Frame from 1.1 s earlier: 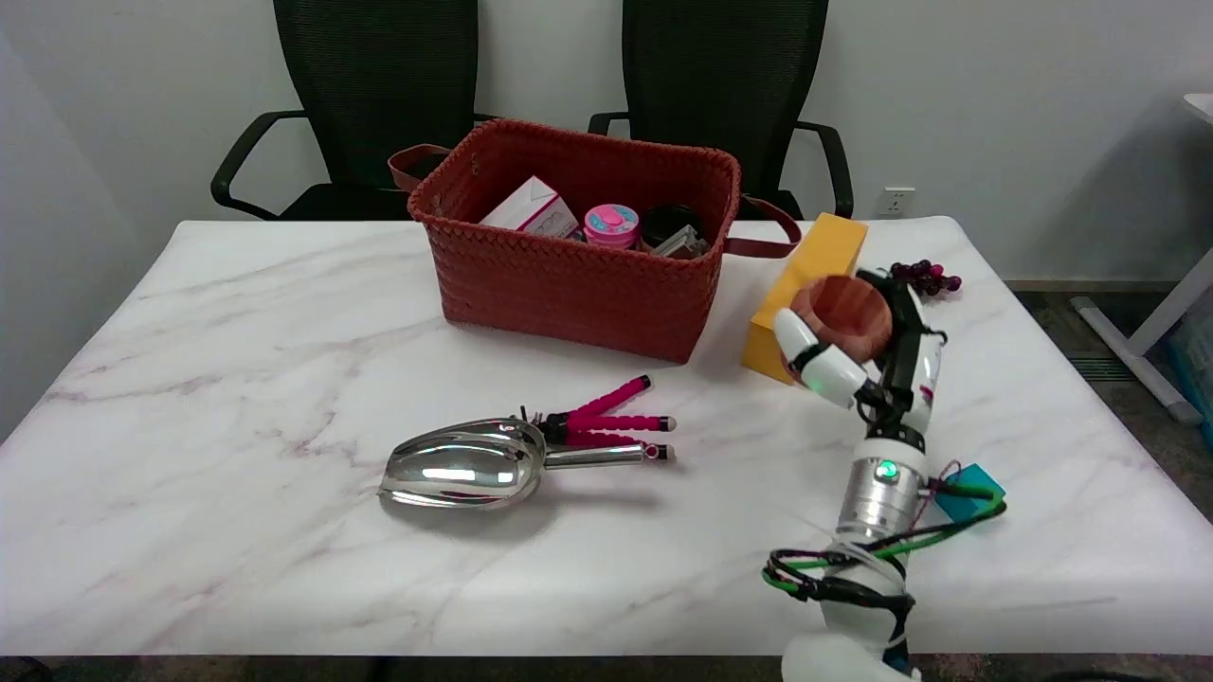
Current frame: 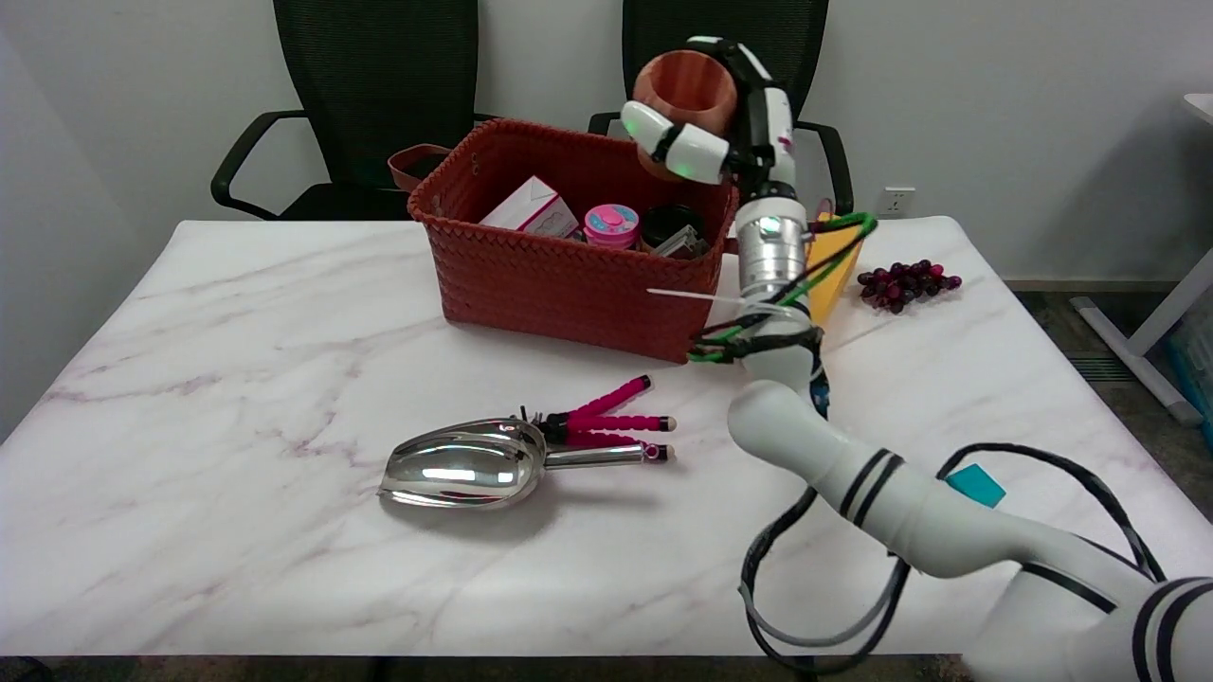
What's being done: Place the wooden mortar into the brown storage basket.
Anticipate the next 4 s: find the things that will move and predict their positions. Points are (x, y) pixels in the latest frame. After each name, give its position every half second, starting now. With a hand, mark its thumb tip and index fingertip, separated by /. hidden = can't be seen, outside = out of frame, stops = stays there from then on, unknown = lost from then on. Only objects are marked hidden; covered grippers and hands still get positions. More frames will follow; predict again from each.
wooden mortar: (684, 112) (589, 136) (520, 161) (515, 177) (533, 188) (529, 212) (525, 237) stops
robot hand: (629, 116)/(688, 49) (536, 147)/(579, 80) (470, 183)/(497, 113) (464, 208)/(482, 131) (493, 201)/(517, 125) (516, 186)/(552, 112) (540, 170)/(588, 98) (679, 181)/(723, 115) (818, 191)/(858, 132)

